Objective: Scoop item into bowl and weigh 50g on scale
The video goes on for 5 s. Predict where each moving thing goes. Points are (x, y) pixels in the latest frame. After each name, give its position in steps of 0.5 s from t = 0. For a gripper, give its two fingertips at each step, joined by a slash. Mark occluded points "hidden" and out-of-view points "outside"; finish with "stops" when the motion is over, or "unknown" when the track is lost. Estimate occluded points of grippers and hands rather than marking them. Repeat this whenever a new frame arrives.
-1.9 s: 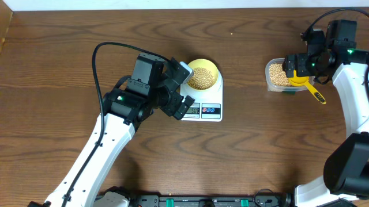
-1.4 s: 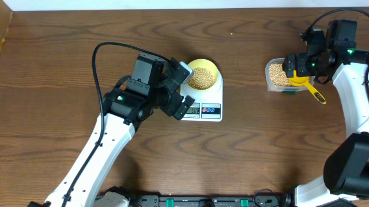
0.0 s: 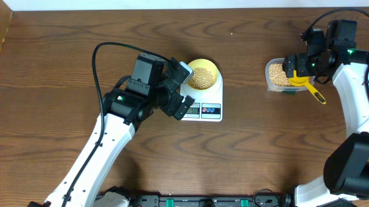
robot's left gripper: (171, 81)/(193, 101) (171, 81)/(193, 101) (171, 81)/(193, 101) (171, 81)/(193, 101) (166, 91)/(188, 111) (156, 103)/(179, 124) (145, 110)/(171, 127) (136, 111)/(163, 124) (121, 110)/(152, 119) (112, 113)/(142, 116) (107, 117)/(137, 116)

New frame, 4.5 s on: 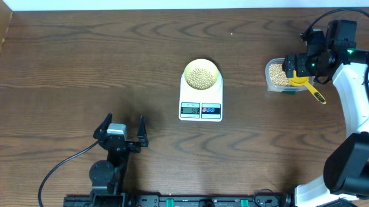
robot's right gripper: (284, 67)/(312, 64) (284, 67)/(312, 64) (284, 67)/(312, 64) (284, 67)/(312, 64) (284, 67)/(312, 64) (284, 67)/(312, 64) (284, 67)/(312, 64) (284, 67)/(312, 64) (288, 62)/(318, 58) (294, 54)/(327, 50) (283, 68)/(315, 60)

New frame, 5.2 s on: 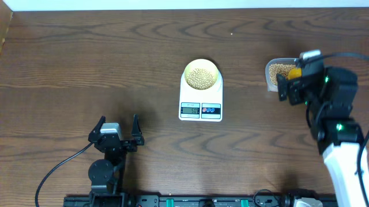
robot's right gripper: (278, 76)/(311, 67) (275, 92)/(310, 83) (275, 109)/(310, 101) (273, 116)/(307, 110) (270, 119)/(304, 111) (278, 116)/(312, 114) (287, 114)/(322, 117) stops

